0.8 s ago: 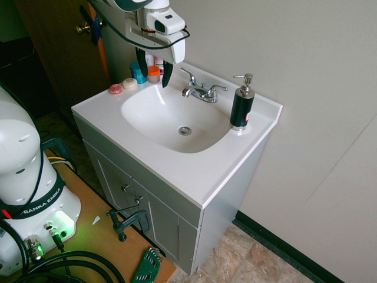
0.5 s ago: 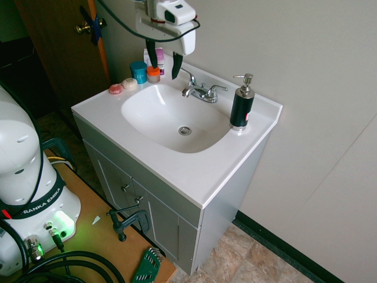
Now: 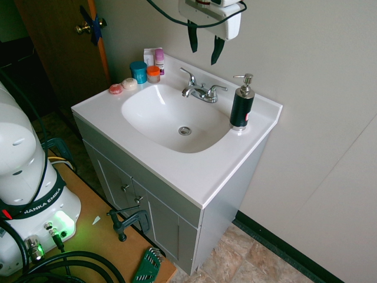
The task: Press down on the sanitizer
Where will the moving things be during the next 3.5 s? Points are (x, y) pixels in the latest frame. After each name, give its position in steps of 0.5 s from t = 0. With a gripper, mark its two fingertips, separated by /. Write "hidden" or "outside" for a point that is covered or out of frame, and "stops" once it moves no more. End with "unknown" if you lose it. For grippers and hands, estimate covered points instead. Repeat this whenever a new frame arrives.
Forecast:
gripper: (215, 63)/(198, 51) (241, 63)/(226, 51) (246, 68)/(237, 61) (250, 75)/(247, 73) (249, 78)/(249, 78) (249, 63)/(249, 63) (214, 55)/(214, 55) (198, 78)/(191, 74)

